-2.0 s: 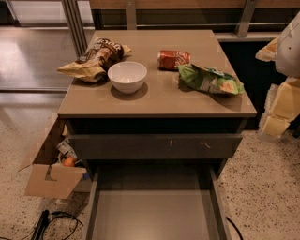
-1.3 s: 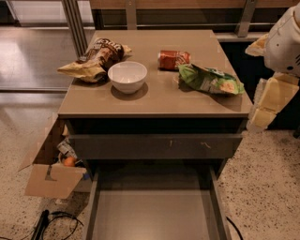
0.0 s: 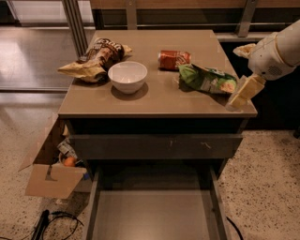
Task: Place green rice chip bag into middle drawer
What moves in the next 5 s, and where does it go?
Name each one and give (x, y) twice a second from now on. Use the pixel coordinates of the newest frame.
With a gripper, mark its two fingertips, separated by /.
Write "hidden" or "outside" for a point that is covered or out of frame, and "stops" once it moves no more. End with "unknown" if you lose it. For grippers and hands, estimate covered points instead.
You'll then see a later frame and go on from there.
green rice chip bag: (210, 80) (210, 80) (210, 80) (210, 80) (210, 80) (211, 80) (211, 81) (212, 80) (212, 79) (212, 67) (212, 64)
robot gripper: (233, 51)/(229, 109) (221, 45)/(212, 100) (214, 46)/(204, 97) (209, 50)/(199, 97) (204, 55)/(194, 97) (195, 66)/(192, 88) (197, 71)/(193, 81) (197, 70)/(194, 79) (198, 68)/(195, 78) (200, 54)/(197, 63) (202, 48)/(198, 58)

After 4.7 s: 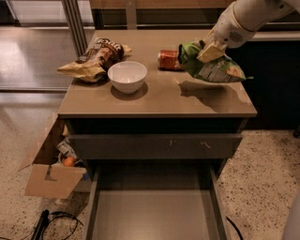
green rice chip bag: (211, 64) (212, 64) (212, 64) (215, 74) (223, 105) (230, 135) (232, 146) (226, 154) (210, 169) (195, 180) (188, 185)
robot gripper: (201, 49)/(197, 59) (202, 47)/(199, 58) (203, 46)/(200, 57) (207, 54)/(204, 67) (215, 83)/(212, 97) (223, 111)/(220, 126) (225, 122)/(223, 138) (218, 129)/(216, 146) (200, 147)/(200, 162) (185, 160)/(185, 174) (179, 165)/(179, 178)

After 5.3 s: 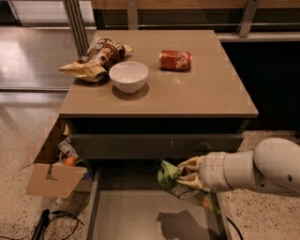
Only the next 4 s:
green rice chip bag: (186, 187) (178, 197) (172, 203) (167, 201) (163, 198) (166, 199) (168, 200) (167, 201) (165, 203)
robot gripper: (177, 168)/(177, 180) (170, 178)/(170, 190) (165, 186)/(164, 196) (161, 185)/(159, 194) (157, 183)/(155, 192) (158, 185)/(156, 194) (159, 187)/(157, 196) (160, 183)/(157, 200) (164, 173)/(155, 210)

